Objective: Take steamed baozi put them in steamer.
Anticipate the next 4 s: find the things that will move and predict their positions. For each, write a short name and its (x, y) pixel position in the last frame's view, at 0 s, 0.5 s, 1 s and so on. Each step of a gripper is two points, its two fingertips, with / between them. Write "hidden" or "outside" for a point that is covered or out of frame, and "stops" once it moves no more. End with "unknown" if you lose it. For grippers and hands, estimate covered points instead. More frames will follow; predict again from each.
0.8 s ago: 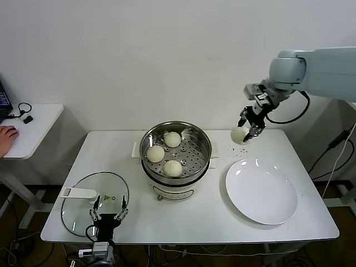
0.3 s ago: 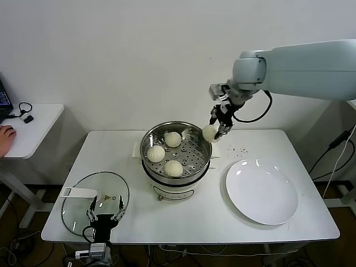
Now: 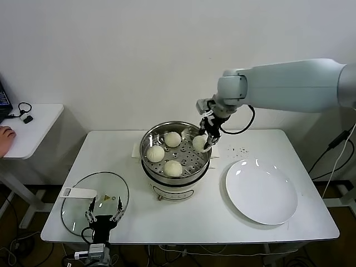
white baozi: (201, 144) (198, 151) (196, 153) stops
robot's right gripper: (200, 135)/(205, 147) (197, 144)/(201, 156) (194, 143)/(199, 156) (192, 135)/(197, 154) (200, 111)/(200, 132) (210, 97)/(201, 117) (223, 96)/(206, 112) (252, 103)/(230, 111) (263, 147)/(241, 149)

